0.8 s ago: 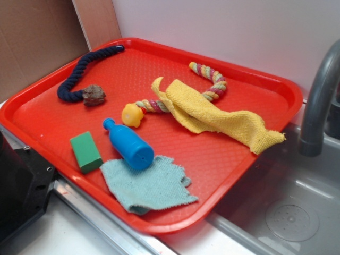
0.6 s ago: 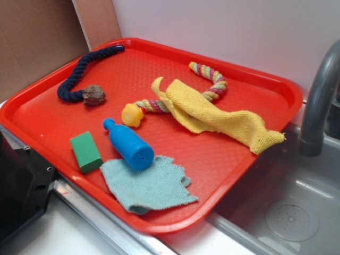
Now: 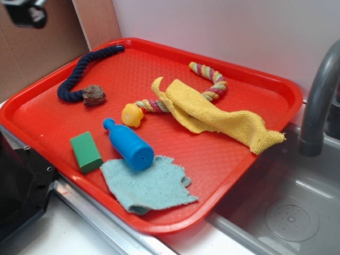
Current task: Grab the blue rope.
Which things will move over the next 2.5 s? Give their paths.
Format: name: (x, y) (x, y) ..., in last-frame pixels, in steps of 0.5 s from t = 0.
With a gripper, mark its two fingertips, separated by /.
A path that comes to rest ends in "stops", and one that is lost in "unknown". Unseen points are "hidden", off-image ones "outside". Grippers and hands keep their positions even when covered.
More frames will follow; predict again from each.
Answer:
dark blue rope: (79, 69) (79, 69) (79, 69) (79, 69) (81, 67) (75, 75)
robot's right gripper: (0, 21)/(39, 25) (14, 65)/(57, 59) (26, 91)/(64, 83) (43, 95)/(79, 89) (62, 94)/(84, 90) (57, 96)/(71, 95)

